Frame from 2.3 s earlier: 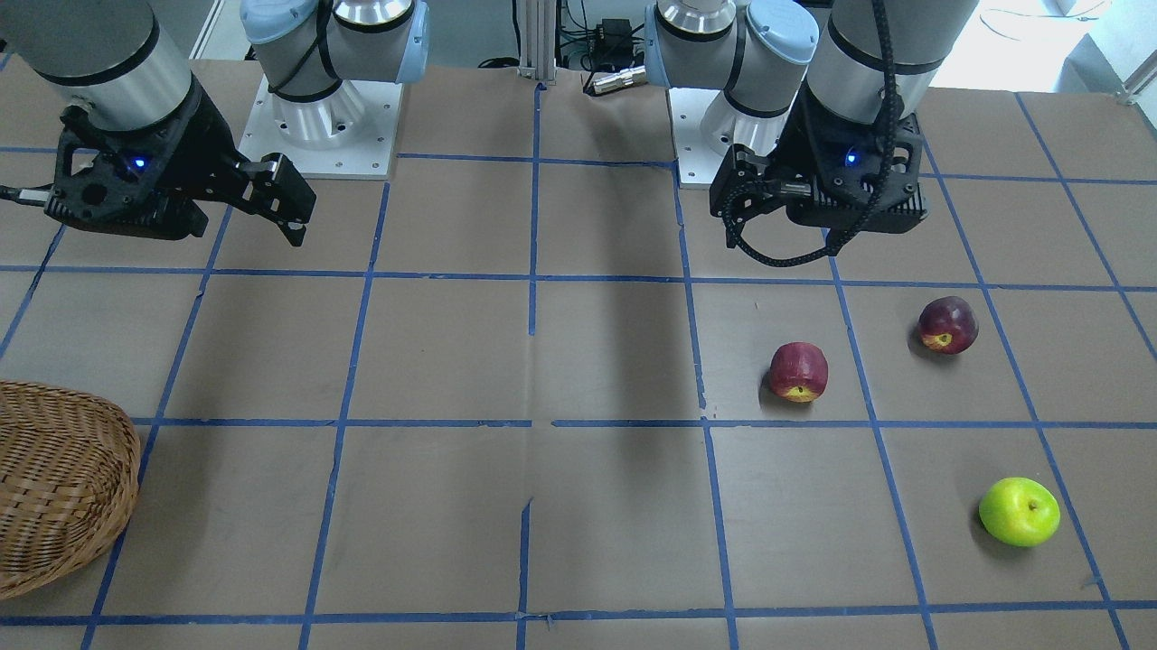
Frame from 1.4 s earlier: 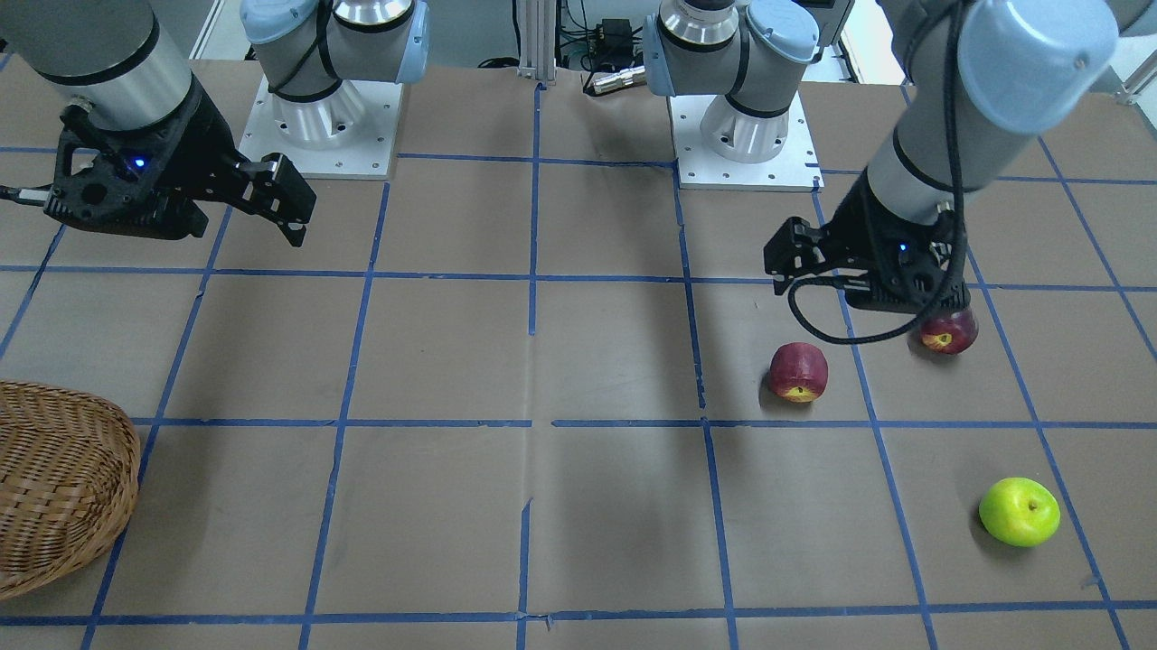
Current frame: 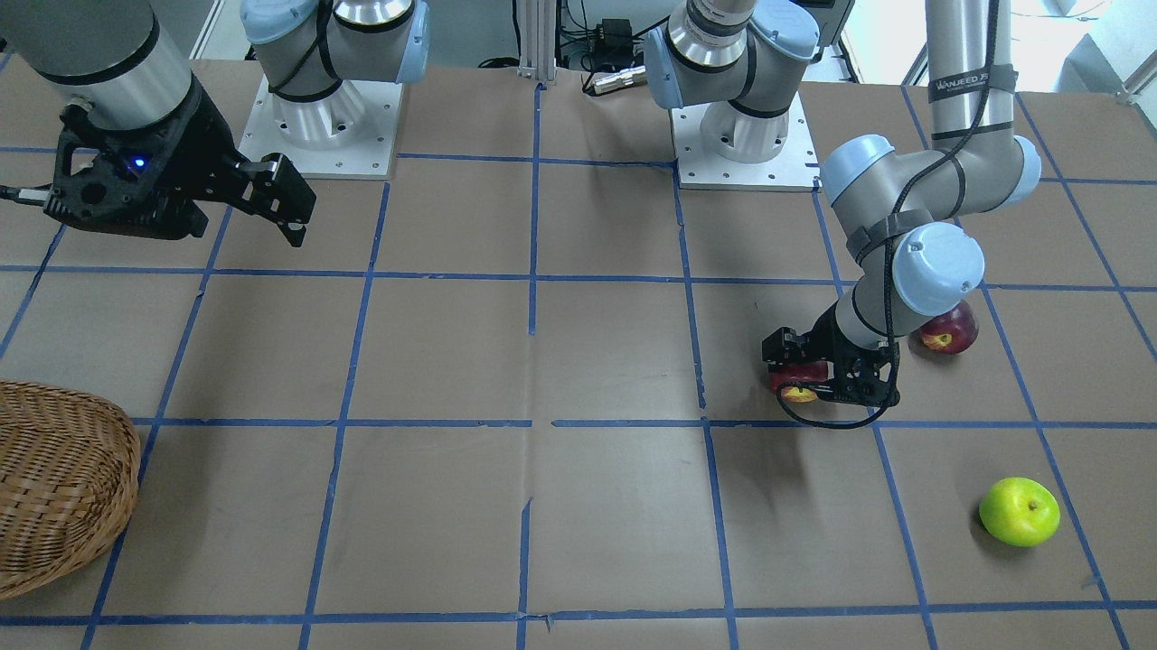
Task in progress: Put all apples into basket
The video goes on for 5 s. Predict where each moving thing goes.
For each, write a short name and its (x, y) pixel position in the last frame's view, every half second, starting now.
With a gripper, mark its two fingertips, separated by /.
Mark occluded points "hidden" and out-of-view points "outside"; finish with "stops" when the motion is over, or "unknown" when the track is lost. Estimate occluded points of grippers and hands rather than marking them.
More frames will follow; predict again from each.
red apple: (797, 372) (708, 370) (619, 367) (531, 365) (521, 376) (512, 386) stops
robot's left gripper: (831, 372)/(772, 366) (824, 379)/(771, 374) (707, 370)/(655, 370) (561, 356)/(508, 359) (542, 369)/(485, 371) (591, 367)/(522, 368) (800, 359)/(725, 354) (932, 341)/(864, 319) (1023, 335)/(958, 308) (1015, 327)/(955, 303) (988, 330)/(932, 307)
robot's right gripper: (298, 241)/(209, 231) (298, 241)/(209, 231) (298, 242)/(208, 232) (283, 247)/(192, 236) (272, 266)/(181, 255) (281, 302)/(194, 290) (330, 349)/(247, 340) (465, 360)/(389, 351) (502, 364)/(432, 359) (520, 374)/(452, 373) (531, 379)/(465, 380)

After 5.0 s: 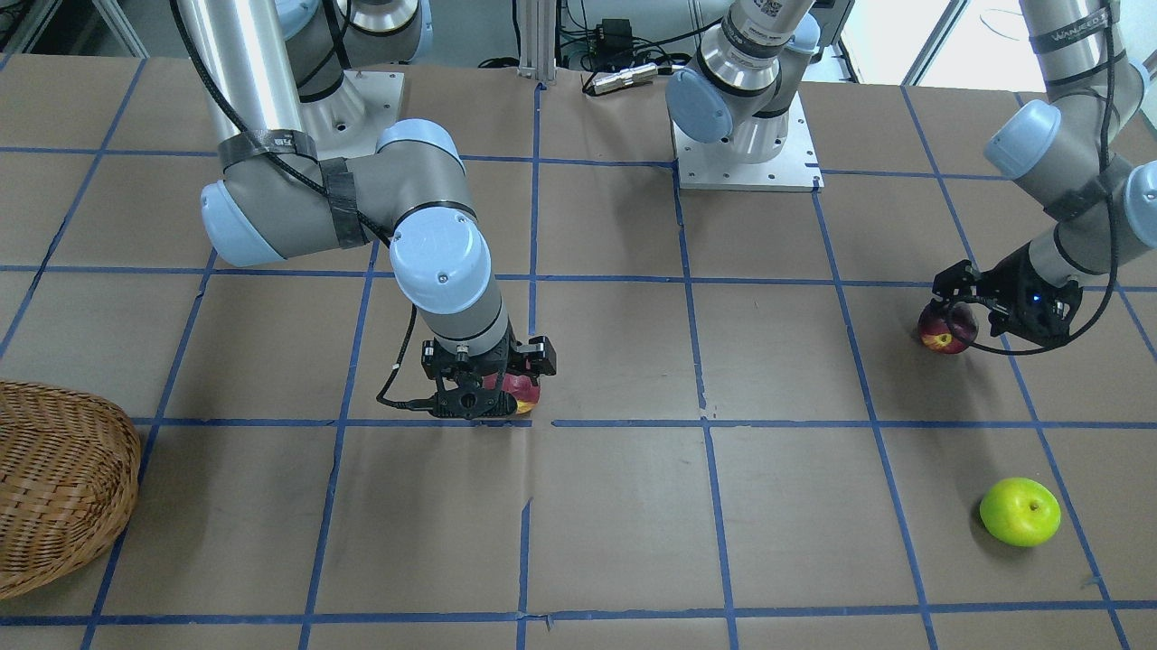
red apple: (512, 386) (512, 386) (512, 386) (474, 391) (343, 405) (211, 420) hidden hidden hidden hidden hidden
dark purple-red apple: (946, 325) (949, 323) (952, 321) (921, 325) (804, 344) (686, 364) (609, 385) (561, 406) (513, 428) (499, 427) (490, 423)
robot's left gripper: (987, 331)/(932, 308) (968, 338)/(918, 317) (972, 339)/(923, 320) (966, 326)/(910, 306) (890, 308)/(831, 294) (717, 347)/(659, 339) (615, 397)/(556, 392) (565, 415)/(508, 415) (562, 416)/(494, 417) (701, 400)/(626, 401) (954, 417)/(877, 412)
robot's right gripper: (532, 379)/(465, 380) (534, 381)/(469, 383) (538, 382)/(474, 384) (534, 385)/(481, 386) (512, 385)/(456, 386) (319, 410)/(252, 414) (83, 420)/(6, 426) outside outside outside outside

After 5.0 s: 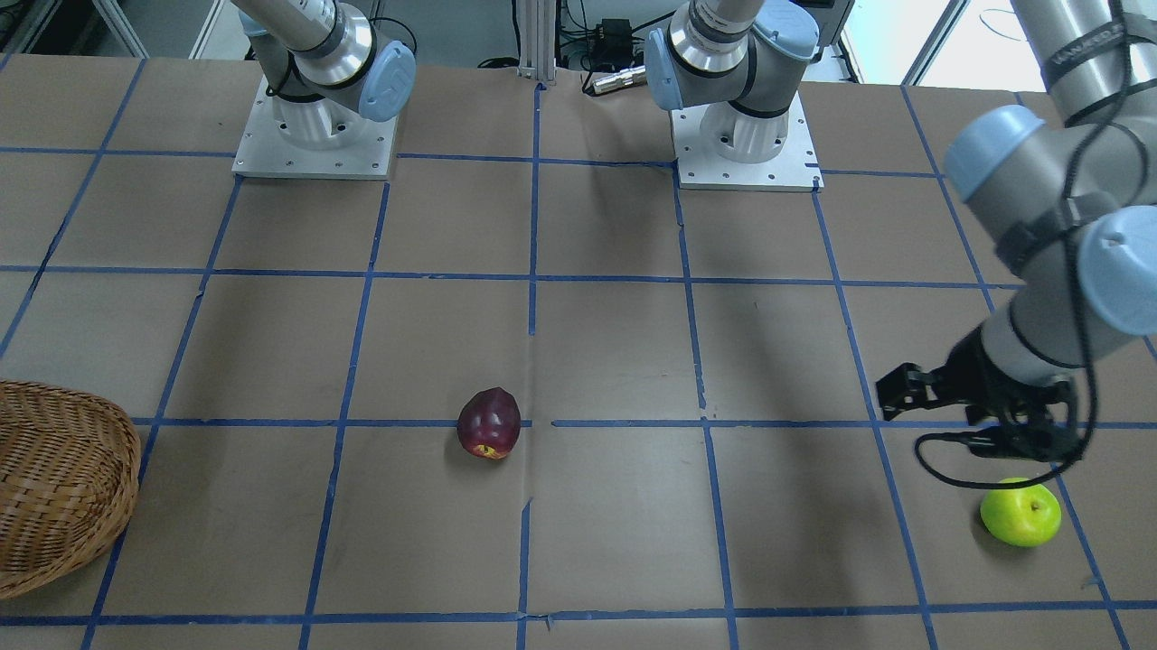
dark purple-red apple: (490, 422) (490, 422) (490, 423) (491, 425) (493, 427) (489, 429) (478, 433) (466, 437) (372, 440) (224, 442) hidden
green apple: (1020, 511) (1020, 511) (1020, 511) (1023, 510) (1025, 508) (989, 495) (892, 464) (794, 432) (681, 413) (581, 415) (559, 421)
robot's left gripper: (963, 418)/(886, 413) (1063, 459)/(988, 450) (1067, 490)/(996, 483) (1054, 508)/(987, 501) (1042, 519)/(981, 510) (1020, 495)/(950, 480) (874, 437)/(807, 426) (809, 407)/(746, 403) (710, 409)/(648, 411) (583, 407)/(523, 416) (557, 419)/(495, 427)
robot's right gripper: outside (151, 467)/(63, 453) (357, 457)/(281, 437) (455, 444)/(386, 422) (521, 428)/(454, 412) (529, 427)/(464, 411) (526, 431)/(463, 415) (520, 437)/(463, 424) (434, 447)/(368, 429) (198, 449)/(116, 436) (26, 442)/outside

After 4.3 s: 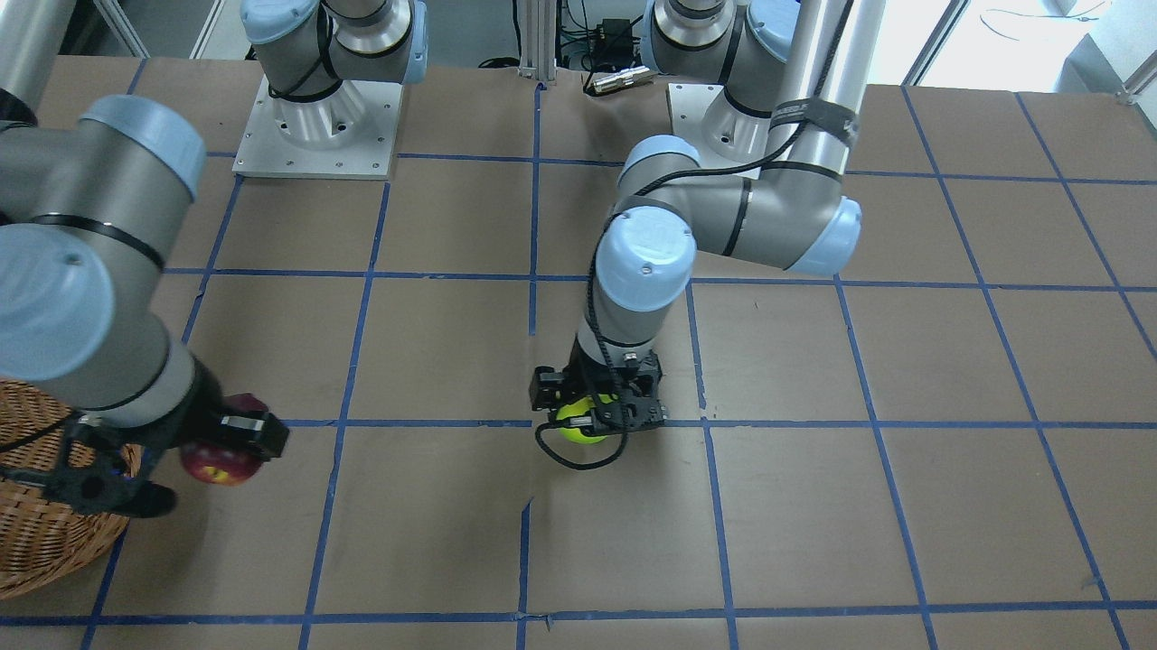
dark purple-red apple: (224, 442) hidden hidden hidden (2, 466) stops
green apple: (588, 413) (566, 419) (544, 425) (528, 430) stops
robot's left gripper: (618, 407)/(557, 414) (558, 415)/(499, 424) (566, 419)/(495, 425) (678, 379)/(592, 378) (824, 303)/(734, 291) (852, 259)/(765, 252) (851, 253)/(764, 251) (851, 254)/(764, 252) (852, 254)/(765, 251) stops
robot's right gripper: (271, 451)/(195, 435) (67, 441)/outside outside outside outside outside (187, 455)/(104, 433) (434, 447)/(360, 419) (533, 454)/(466, 427) (558, 445)/(493, 422) (563, 438)/(500, 416)

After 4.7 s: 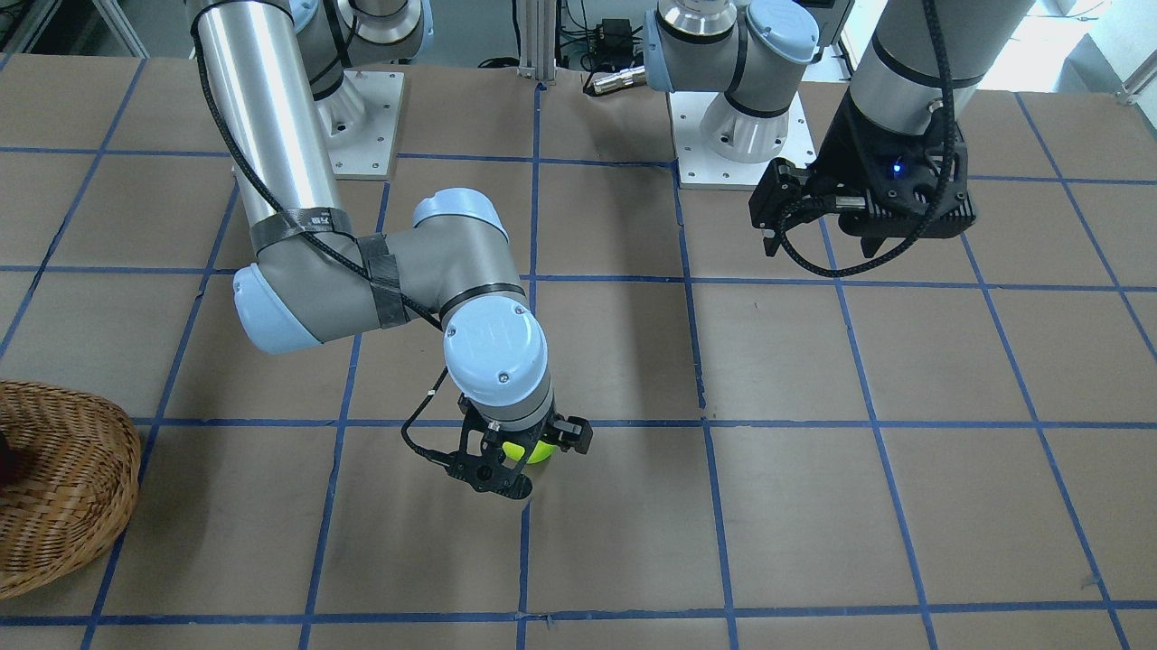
green apple: (528, 430) (528, 435) (528, 440) (487, 451) (322, 469) (130, 466) (44, 467) (8, 471) (25, 478) (36, 482) (36, 482)
robot's right gripper: (562, 442)/(498, 419) (561, 435)/(499, 414) (559, 433)/(500, 414) (544, 449)/(486, 429) (362, 466)/(295, 442) (133, 464)/(56, 443) (26, 458)/outside (24, 470)/outside (1, 406)/outside (142, 271)/(42, 253) (298, 212)/(205, 197)

